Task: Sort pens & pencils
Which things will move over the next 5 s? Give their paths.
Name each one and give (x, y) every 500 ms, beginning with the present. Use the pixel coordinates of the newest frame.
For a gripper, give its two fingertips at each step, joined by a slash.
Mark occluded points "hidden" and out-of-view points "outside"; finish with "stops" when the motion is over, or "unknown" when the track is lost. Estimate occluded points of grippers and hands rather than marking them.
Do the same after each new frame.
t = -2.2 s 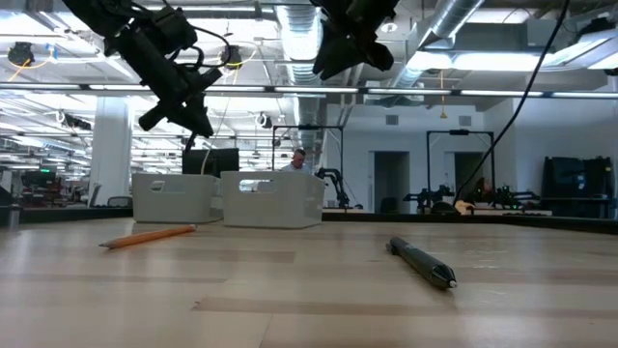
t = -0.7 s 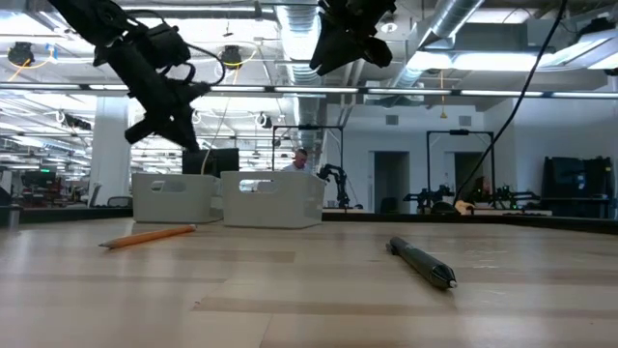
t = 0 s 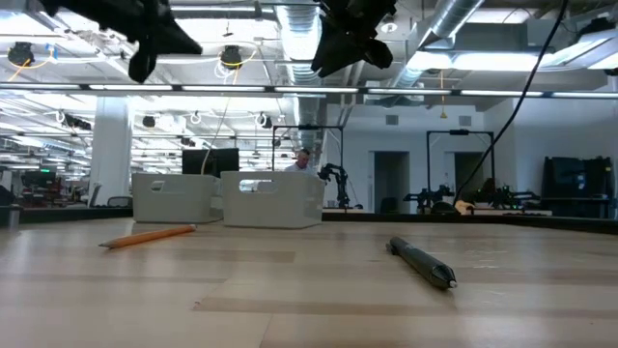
robot's left gripper: (201, 50)/(201, 49) (190, 37)/(190, 37) (169, 105)/(170, 105) (164, 162)/(164, 162) (167, 173)/(167, 173) (176, 170)/(180, 168) (178, 168)/(188, 163) (189, 162)/(205, 153) (192, 162)/(214, 148) (156, 197)/(184, 193) (153, 224)/(182, 224)
robot's right gripper: (314, 69)/(322, 76) (324, 75)/(332, 82) (330, 69)/(337, 77) (317, 56)/(325, 65) (319, 58)/(329, 68) (331, 71)/(339, 79) (372, 88)/(376, 90) (431, 101)/(436, 105) (440, 110)/(447, 116) (428, 128)/(435, 131) (431, 126)/(439, 130)

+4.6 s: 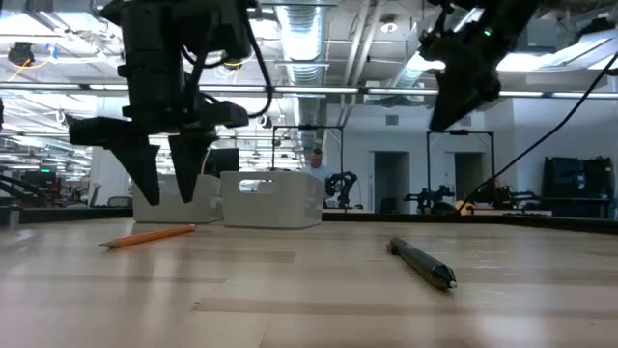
orange pencil: (149, 236) (149, 236) (149, 236) (149, 236) (139, 236) (132, 236) (131, 236) (138, 234) (185, 208) (239, 165) (283, 135)
robot's left gripper: (154, 204)/(182, 202) (152, 224)/(181, 224) (152, 225)/(182, 226) (141, 234)/(171, 235) (152, 235)/(161, 235) (157, 235)/(160, 235) (156, 235)/(160, 235) (157, 234)/(160, 234) (201, 211)/(204, 210) (260, 153)/(262, 151) (291, 130)/(293, 128)

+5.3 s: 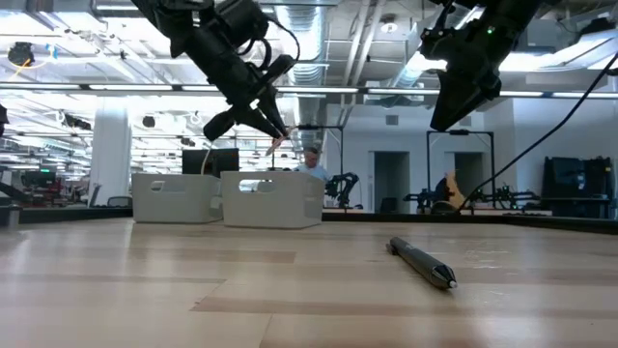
robot's left gripper: (283, 138)/(285, 136) (279, 138)/(281, 137) (278, 161)/(280, 160) (284, 185)/(286, 184) (284, 186)/(286, 184) (283, 186)/(287, 183) (285, 184)/(291, 180) (323, 138)/(328, 133) (355, 46)/(359, 39) outside outside

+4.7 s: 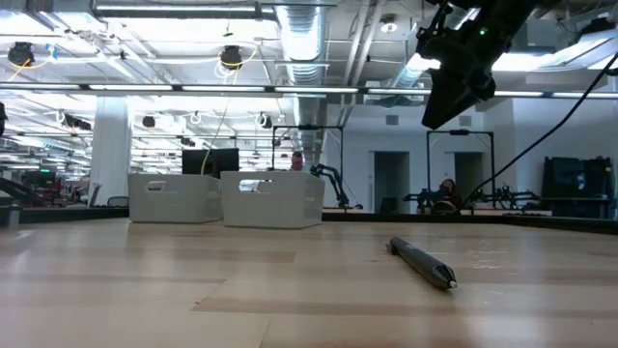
robot's left gripper: outside outside outside outside outside outside (25, 79)/outside outside outside outside outside
robot's right gripper: (425, 125)/(432, 128) (424, 124)/(432, 128) (422, 123)/(434, 129) (415, 118)/(429, 127) (410, 125)/(427, 134) (391, 155)/(408, 163) (378, 138)/(396, 149) stops

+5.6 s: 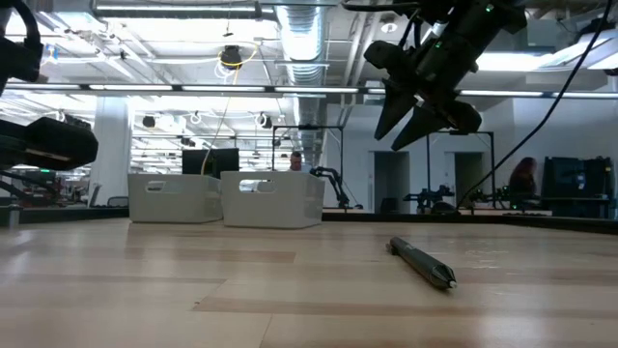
black pen: hidden hidden hidden hidden hidden (99, 161) (149, 134) (212, 99) (232, 94) (206, 124) (192, 163)
robot's left gripper: outside outside outside outside outside (71, 189)/(58, 188) (186, 100)/(182, 96) (237, 84)/(238, 81) (235, 95)/(238, 93) (201, 121)/(204, 120) (201, 163)/(204, 163)

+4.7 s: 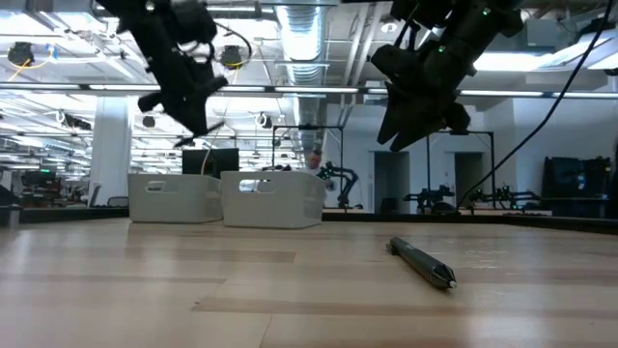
black pen: (199, 135) (187, 182) hidden hidden hidden hidden hidden hidden hidden hidden hidden
robot's left gripper: (201, 134)/(205, 133) (196, 179)/(200, 179) (194, 193)/(198, 193) (197, 193)/(202, 193) (196, 193)/(203, 193) (201, 155)/(208, 153) (219, 84)/(224, 78) (230, 53)/(233, 44) (221, 51)/(221, 42) (217, 52)/(216, 45) (212, 63)/(210, 56)
robot's right gripper: (380, 141)/(393, 150) (383, 143)/(395, 151) (389, 147)/(400, 154) (388, 147)/(400, 154) (389, 147)/(400, 154) (389, 147)/(400, 154) (390, 143)/(401, 155) (402, 109)/(415, 133) (401, 51)/(424, 80) (373, 16)/(402, 49) (347, 87)/(392, 110)

